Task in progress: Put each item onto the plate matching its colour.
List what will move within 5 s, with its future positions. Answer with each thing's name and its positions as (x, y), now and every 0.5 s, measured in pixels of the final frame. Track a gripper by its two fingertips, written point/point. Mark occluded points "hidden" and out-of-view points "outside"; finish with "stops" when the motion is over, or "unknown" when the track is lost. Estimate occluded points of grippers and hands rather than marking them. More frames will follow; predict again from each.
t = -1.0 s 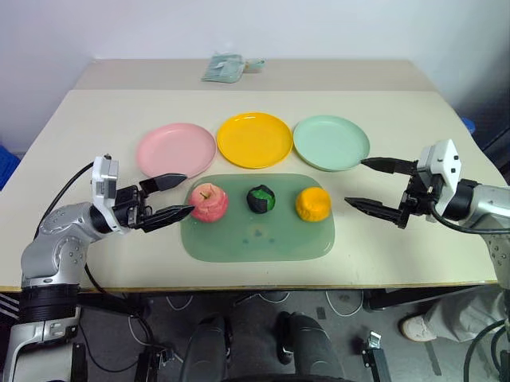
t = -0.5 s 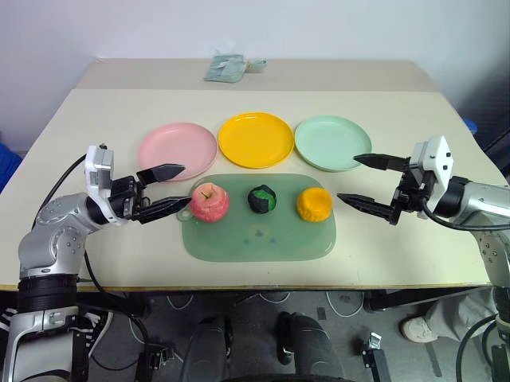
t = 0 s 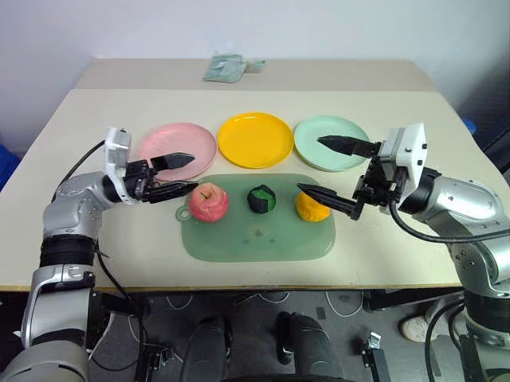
pink apple: (209, 202) (209, 202) (209, 202) (191, 176) (164, 150) (146, 142) stops
green and black toy fruit: (261, 199) (261, 199) (261, 199) (261, 199) (261, 199) (261, 199) (261, 199) (257, 200) (257, 200) (261, 185) (287, 170)
left gripper: (195, 158)/(198, 184) (213, 178)/(216, 209) (215, 181)/(218, 211) (197, 152)/(209, 177) (177, 119)/(199, 139) (190, 137)/(198, 163) (195, 159)/(195, 187) (191, 168)/(191, 197) (190, 166)/(190, 197) (187, 164)/(188, 193) (194, 162)/(196, 192)
right gripper: (317, 139)/(297, 185) (299, 158)/(281, 204) (297, 164)/(281, 210) (298, 151)/(279, 194) (297, 144)/(275, 179) (292, 148)/(272, 181) (265, 166)/(246, 198) (257, 185)/(242, 213) (255, 189)/(244, 213) (255, 177)/(246, 195) (275, 173)/(263, 195)

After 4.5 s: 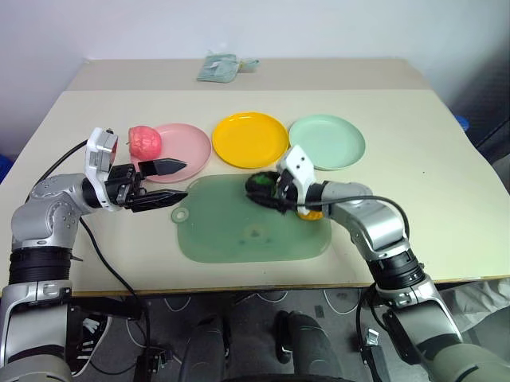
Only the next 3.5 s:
green and black toy fruit: (261, 185) (287, 170) (312, 154) (326, 142) (326, 142) (326, 142) hidden (326, 142)
yellow-orange toy fruit: (313, 204) (313, 204) (313, 204) (309, 200) (301, 188) (250, 134) (252, 115) (262, 120)
left gripper: (187, 164)/(188, 193) (194, 162)/(196, 192) (201, 161)/(203, 191) (204, 161)/(207, 191) (199, 159)/(206, 186) (187, 138)/(213, 155) (202, 154)/(218, 179) (213, 171)/(217, 200)
right gripper: (255, 177)/(246, 195) (275, 173)/(263, 195) (295, 169)/(280, 195) (308, 176)/(293, 203) (300, 178)/(290, 202) (250, 131)/(237, 148) (273, 83)/(248, 109) (335, 163)/(316, 193)

